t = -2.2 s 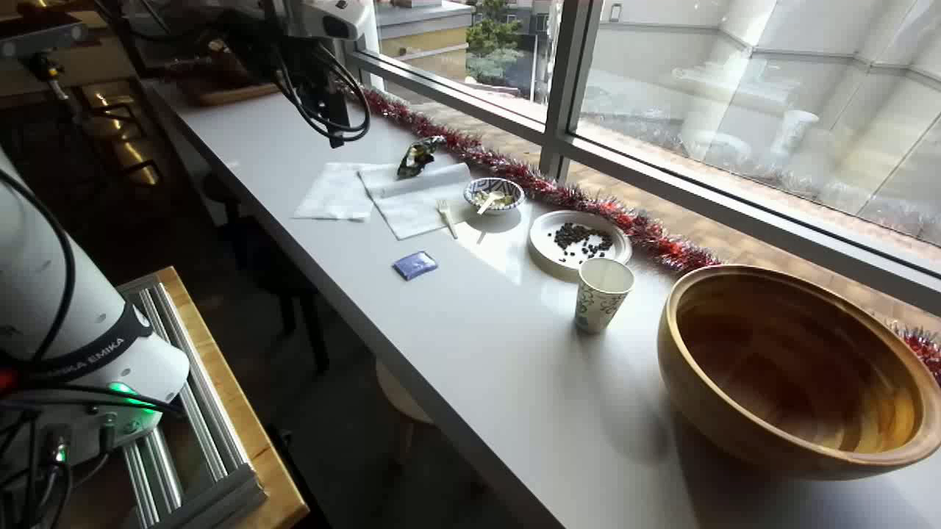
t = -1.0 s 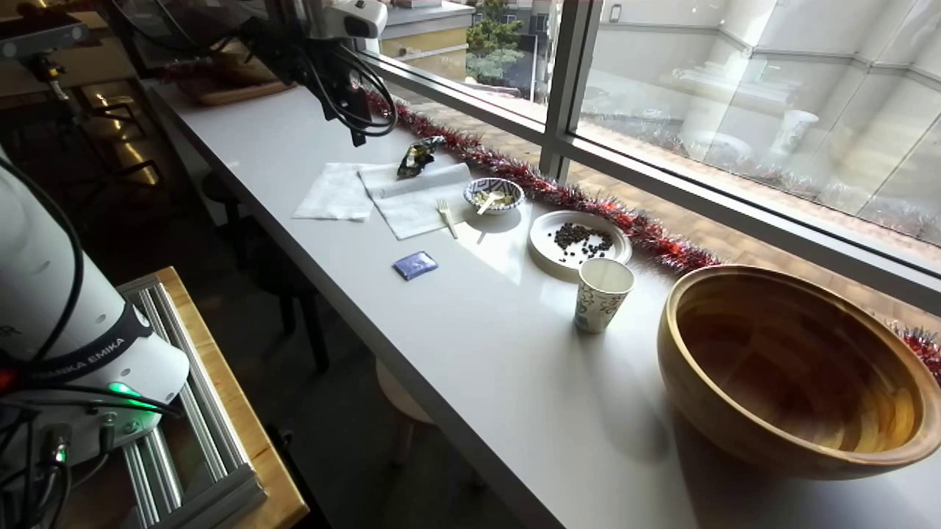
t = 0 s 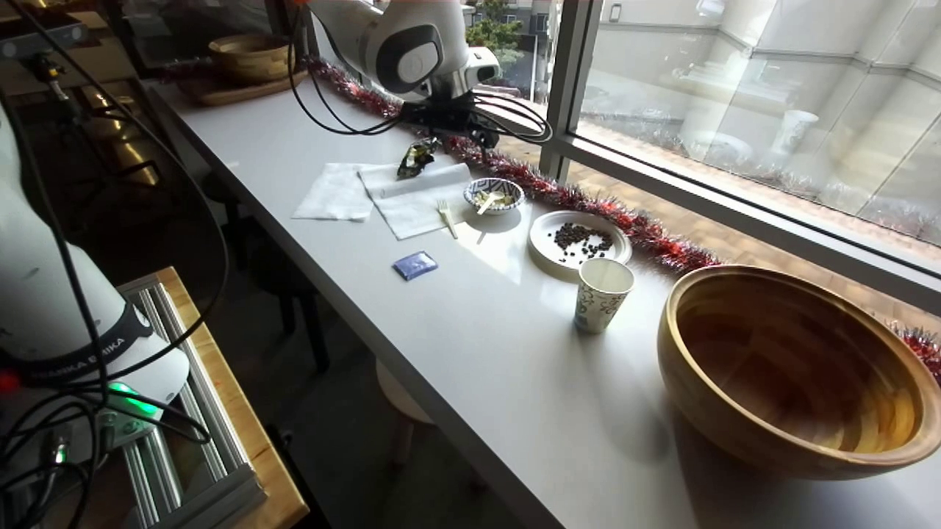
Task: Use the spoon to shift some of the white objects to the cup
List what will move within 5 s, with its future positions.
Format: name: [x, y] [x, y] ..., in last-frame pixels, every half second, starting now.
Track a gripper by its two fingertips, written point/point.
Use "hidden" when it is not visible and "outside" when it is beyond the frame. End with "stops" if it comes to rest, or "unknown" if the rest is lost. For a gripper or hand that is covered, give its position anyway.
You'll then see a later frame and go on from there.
gripper: [486, 159]/[451, 152] [495, 164]/[462, 154] [499, 169]/[466, 161] [503, 184]/[470, 175] [501, 193]/[470, 183] [498, 199]/[480, 194] [497, 200]/[481, 195] [493, 201]/[485, 199] [494, 193]/[490, 192] [501, 182]/[496, 182] [493, 187]/[488, 187]

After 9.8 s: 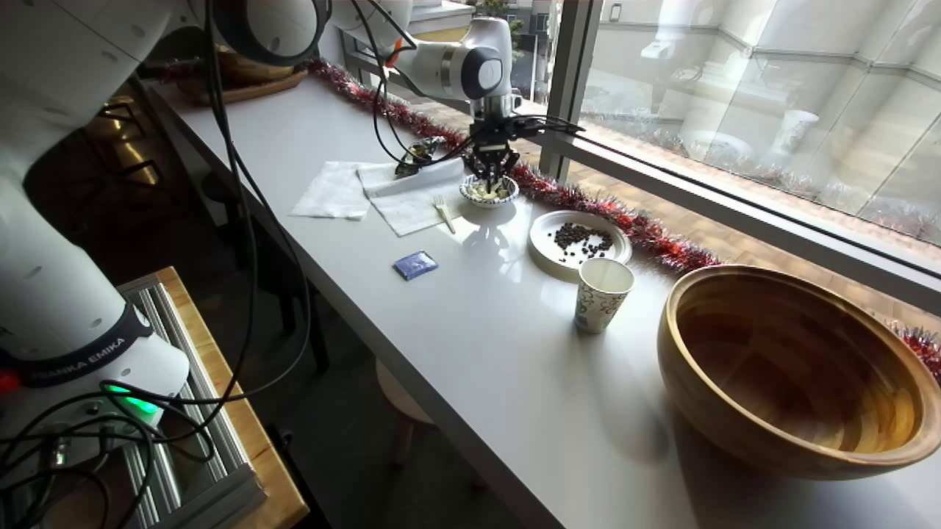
white plastic spoon: [490, 185] [490, 187] [488, 187] [486, 187] [485, 188] [485, 188] [486, 188] [487, 188] [487, 178] [478, 162] [468, 152]
white popcorn pieces: [487, 193] [485, 192] [484, 191] [480, 191] [479, 191] [478, 189] [477, 188] [476, 187] [475, 175] [468, 157] [461, 144]
gripper: [496, 192]/[491, 193] [496, 191]/[491, 192] [494, 192]/[490, 193] [488, 194]/[484, 195] [488, 196]/[484, 196] [487, 194]/[483, 194] [489, 190]/[484, 190] [493, 191]/[489, 191] [499, 186]/[494, 186] [488, 175]/[483, 175] [480, 161]/[474, 161]

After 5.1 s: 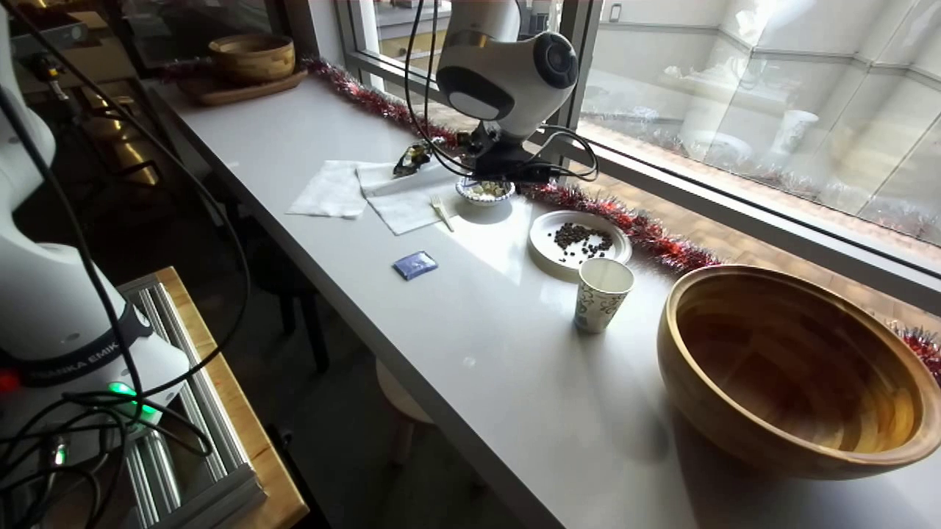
white plastic spoon: [466, 151] [478, 158] [498, 170] [514, 184] [523, 203] [533, 224] [545, 232] [557, 241] [574, 262] [586, 276] [595, 271]
white popcorn pieces: [460, 143] [480, 148] [508, 162] [531, 178] [544, 199] [554, 221] [567, 230] [580, 238] [599, 259] [611, 273] [618, 268]
gripper: [480, 162]/[474, 161] [483, 169]/[477, 168] [494, 179]/[488, 177] [515, 190]/[509, 187] [529, 206]/[525, 203] [534, 230]/[531, 225] [536, 233]/[532, 229] [552, 242]/[549, 237] [581, 265]/[578, 261] [591, 284]/[587, 280] [598, 270]/[595, 267]

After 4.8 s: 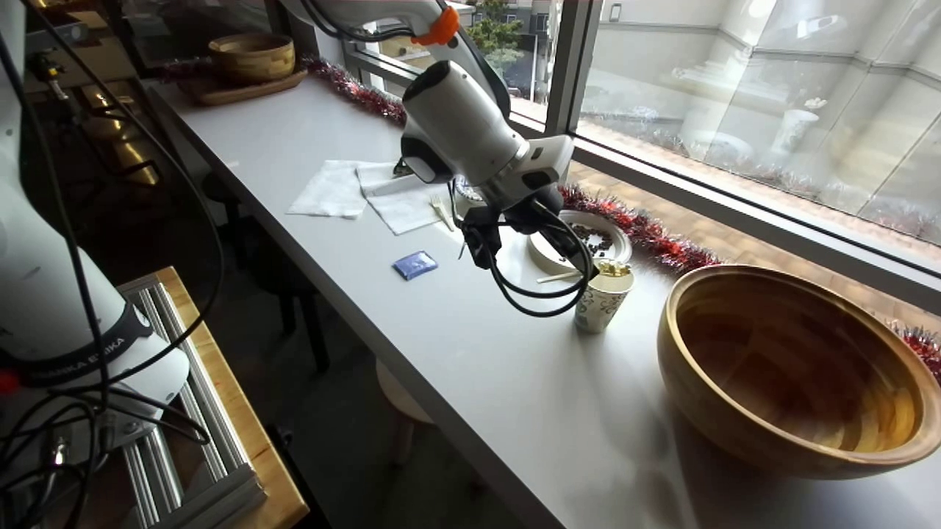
white plastic spoon: [590, 272] [602, 269] [605, 262] [609, 260] [603, 251] [580, 213] [544, 189] [518, 180] [500, 173] [492, 184] [489, 184]
gripper: [593, 274]/[589, 271] [604, 271]/[599, 269] [606, 265]/[601, 265] [611, 258]/[606, 259] [611, 252]/[606, 254] [589, 203]/[584, 205] [546, 187]/[541, 187] [523, 190]/[518, 189] [511, 171]/[506, 171] [494, 178]/[488, 179] [491, 178]/[486, 179]

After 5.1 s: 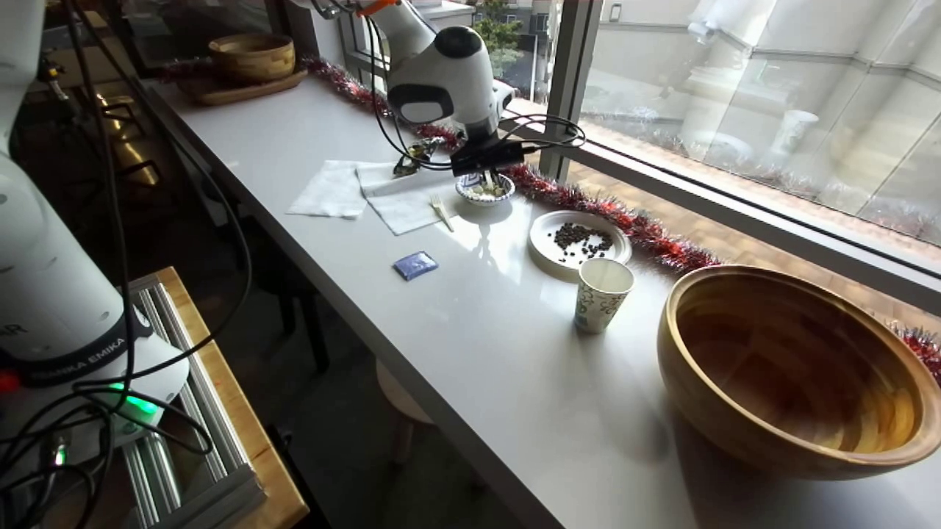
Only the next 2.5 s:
gripper: [491, 177]/[486, 178] [489, 176]/[484, 177] [489, 185]/[484, 187] [492, 172]/[474, 175] [494, 130]/[458, 129] [485, 152]/[444, 147]

